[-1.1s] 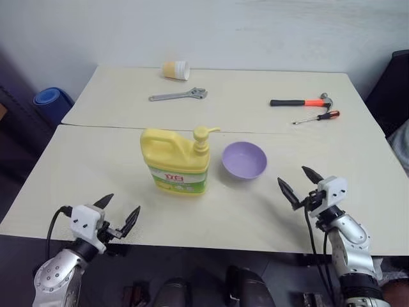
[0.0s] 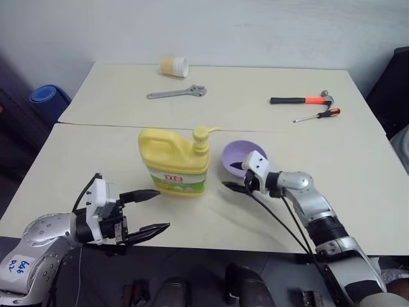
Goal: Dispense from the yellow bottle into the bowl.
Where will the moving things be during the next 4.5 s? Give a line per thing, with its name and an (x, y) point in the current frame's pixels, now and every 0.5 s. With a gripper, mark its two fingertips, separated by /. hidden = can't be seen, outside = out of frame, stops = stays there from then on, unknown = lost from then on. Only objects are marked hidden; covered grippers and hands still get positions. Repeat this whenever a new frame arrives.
purple bowl: (244, 159) (245, 160) (249, 140) (245, 136) (241, 135) (240, 135) (239, 136) (238, 137) (251, 145) (283, 165)
left gripper: (160, 193)/(170, 224) (160, 183)/(169, 215) (184, 99)/(186, 105) (202, 106)/(202, 110) (209, 120)/(209, 123) (213, 122)/(213, 125) (212, 126)/(212, 129) (210, 130)/(210, 133) (189, 141)/(189, 144) (139, 164)/(139, 167)
right gripper: (222, 183)/(229, 165) (231, 175)/(235, 170) (238, 162)/(242, 155) (234, 159)/(237, 152) (231, 158)/(234, 150) (229, 159)/(233, 151) (229, 161)/(232, 152) (228, 161)/(232, 152) (240, 167)/(244, 159) (270, 181)/(274, 176)

